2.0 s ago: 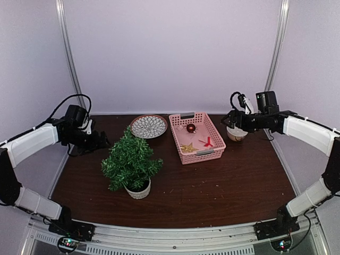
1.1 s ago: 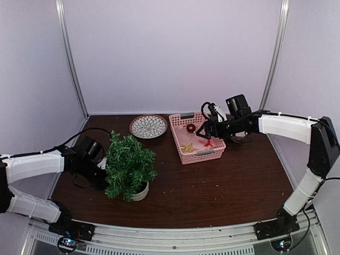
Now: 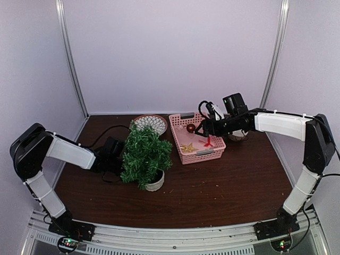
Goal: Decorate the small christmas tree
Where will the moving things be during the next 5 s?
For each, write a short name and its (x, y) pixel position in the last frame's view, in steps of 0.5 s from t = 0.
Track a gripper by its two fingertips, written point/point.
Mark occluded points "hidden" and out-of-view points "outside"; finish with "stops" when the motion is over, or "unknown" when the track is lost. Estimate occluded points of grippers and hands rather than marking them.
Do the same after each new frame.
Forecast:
small potted christmas tree: (147, 157) (158, 154) (162, 155) (155, 153) stops
pink plastic basket: (197, 138) (197, 138) (197, 138) (198, 138) (207, 138) stops
wire string lights with battery box: (195, 134) (195, 134) (196, 134) (197, 134) (202, 134) (202, 134) (202, 134) (208, 121) (213, 98) (219, 81) (221, 62)
dark red bauble: (191, 128) (191, 128) (191, 128) (191, 128) (195, 130) (195, 130) (195, 130) (197, 132) (200, 137) (199, 142) (199, 142)
gold star ornament: (188, 148) (188, 148) (188, 148) (192, 148) (208, 149) stops
ornament with red ribbon: (207, 143) (207, 143) hidden (210, 143) (218, 140) stops
robot's left gripper: (144, 178)/(149, 175) (147, 174)/(158, 168) (143, 170)/(154, 163) (142, 174)/(152, 168) (141, 172)/(151, 166) (133, 164)/(144, 156) (115, 153)/(129, 146) (111, 148)/(124, 144) (108, 130)/(121, 128) (109, 114)/(121, 114) (125, 103)/(135, 108)
robot's right gripper: (195, 132)/(208, 133) (200, 140)/(211, 139) (205, 145)/(215, 143) (208, 141)/(218, 140) (222, 136)/(232, 135) (212, 123)/(223, 123) (206, 137)/(213, 135) (213, 119)/(213, 119) (222, 77)/(222, 77) (229, 50)/(230, 50) (243, 25)/(243, 25)

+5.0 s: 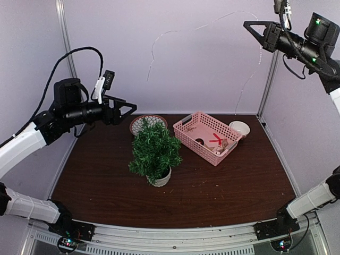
wire string lights with battery box: (221, 62) (233, 61) (230, 73) (229, 99) (223, 96) (226, 97) (220, 106) (211, 136) (207, 181) (188, 182) (185, 178)
robot's left gripper: (126, 103)/(136, 108) (133, 98)/(142, 105) (144, 112)/(149, 128) (139, 125)/(145, 144) (150, 128)/(155, 141) (155, 125)/(159, 139) (162, 135)/(162, 135) (140, 131)/(140, 131) (148, 141)/(148, 141) (152, 136)/(152, 136) (153, 127)/(153, 127)
robot's right gripper: (244, 24)/(244, 24) (256, 3)/(256, 3) (252, 23)/(252, 23) (236, 62)/(236, 62) (237, 59)/(237, 59) (238, 59)/(238, 59) (238, 59)/(238, 59) (226, 101)/(226, 100) (219, 118)/(223, 106) (188, 146)/(186, 128) (176, 157)/(178, 147)

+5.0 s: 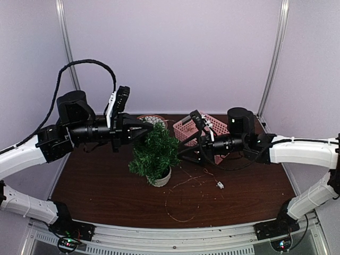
wire string lights with battery box: (185, 178) (185, 176) (188, 162) (198, 170) (201, 172) (200, 171) (198, 169) (189, 164) (182, 155) (180, 154) (180, 159)
robot's left gripper: (153, 127)/(153, 127) (152, 127)/(152, 127) (136, 134)/(142, 149) (117, 119)/(122, 133) (151, 123)/(152, 130) (160, 129)/(160, 136) (162, 135)/(162, 135) (152, 120)/(152, 120) (146, 119)/(146, 119) (139, 120)/(139, 120) (141, 128)/(141, 128)
robot's right gripper: (177, 157)/(179, 147) (171, 147)/(171, 147) (184, 121)/(184, 121) (194, 133)/(194, 133) (191, 136)/(191, 136) (190, 137)/(190, 137) (189, 135)/(189, 135) (169, 112)/(169, 112) (157, 108)/(158, 108) (155, 109)/(155, 108) (156, 112)/(156, 112)

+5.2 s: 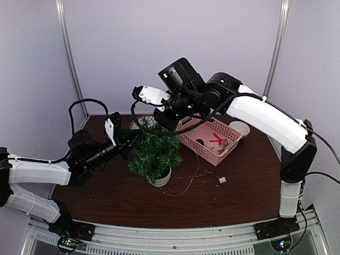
small potted christmas tree: (155, 153) (155, 153) (156, 153) (157, 153) (164, 151) stops
wire string lights with battery box: (181, 160) (180, 163) (181, 164) (181, 165) (184, 166) (185, 168) (185, 169) (187, 170) (188, 172) (187, 174) (186, 174)
robot's left gripper: (141, 131)/(141, 131) (142, 134)/(142, 134) (143, 134)/(143, 134) (143, 135)/(143, 135) (143, 133)/(143, 133) (145, 131)/(145, 131) (147, 132)/(147, 132) (148, 133)/(148, 133) (147, 138)/(147, 138) (143, 137)/(146, 139) (119, 126)/(131, 134)
robot's right gripper: (156, 115)/(157, 114) (159, 119)/(160, 118) (163, 120)/(165, 116) (163, 125)/(170, 114) (176, 127)/(183, 115) (176, 133)/(181, 125) (185, 136)/(185, 135) (195, 131)/(195, 131) (193, 148)/(193, 148) (188, 152)/(190, 151) (188, 151)/(195, 146)

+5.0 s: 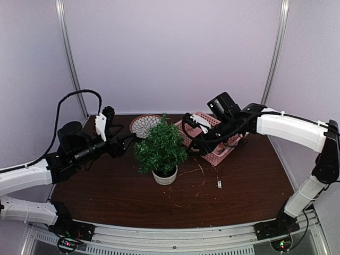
wire string lights with battery box: (186, 174) (185, 175) (185, 175) (183, 175) (183, 174) (183, 174) hidden (176, 171) (175, 170) hidden hidden
robot's left gripper: (124, 126)/(135, 134) (116, 150)/(126, 162) (118, 160)/(129, 173) (114, 156)/(125, 168) (114, 154)/(125, 166) (114, 154)/(125, 166) (123, 164)/(132, 180) (143, 179)/(146, 199) (152, 187)/(153, 191) (146, 178)/(148, 191) (135, 168)/(135, 168)
robot's right gripper: (187, 153)/(193, 147) (196, 170)/(200, 160) (189, 204)/(191, 193) (177, 209)/(179, 199) (177, 209)/(179, 202) (179, 207)/(179, 207) (174, 200)/(174, 200) (165, 192)/(165, 192) (161, 193)/(161, 193) (156, 188)/(156, 188) (153, 191)/(151, 175)

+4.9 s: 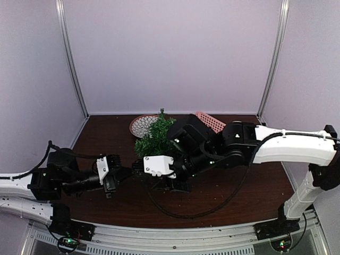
wire string lights with battery box: hidden (150, 163) (142, 152) (142, 151) (142, 153) (142, 154) (141, 154) (141, 153) (142, 152) (142, 154) (140, 155)
robot's left gripper: (137, 170)/(137, 170) (124, 149)/(124, 149) (121, 129)/(121, 129) (128, 127)/(128, 127) (136, 136)/(136, 136) (136, 136)/(140, 139) (123, 130)/(133, 135) (132, 135)/(135, 136) (139, 129)/(139, 129) (138, 134)/(142, 135) (123, 139)/(133, 143)
robot's right gripper: (153, 190)/(152, 178) (164, 153)/(168, 136) (170, 144)/(175, 130) (167, 149)/(171, 137) (165, 153)/(168, 143) (163, 158)/(166, 149) (163, 158)/(166, 150) (161, 156)/(164, 148) (156, 145)/(159, 139) (156, 147)/(158, 142) (157, 148)/(160, 143)

